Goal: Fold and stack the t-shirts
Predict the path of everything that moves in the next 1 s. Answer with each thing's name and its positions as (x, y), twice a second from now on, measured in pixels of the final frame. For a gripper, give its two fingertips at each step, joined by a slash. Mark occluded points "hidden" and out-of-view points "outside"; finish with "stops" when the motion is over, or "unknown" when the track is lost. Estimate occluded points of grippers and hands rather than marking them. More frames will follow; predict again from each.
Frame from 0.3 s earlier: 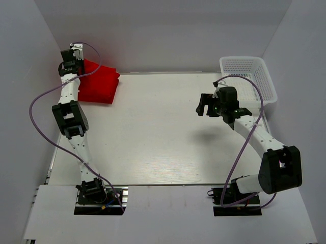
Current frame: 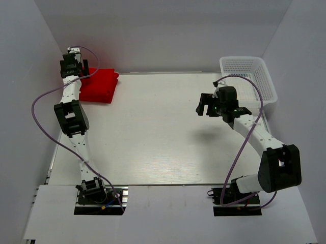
robot's left gripper: (69, 75)/(84, 74) (77, 77)/(92, 74) (123, 108)/(139, 108)
robot's right gripper: (197, 110)/(211, 110) (197, 109)/(211, 109) (202, 128)/(216, 129)

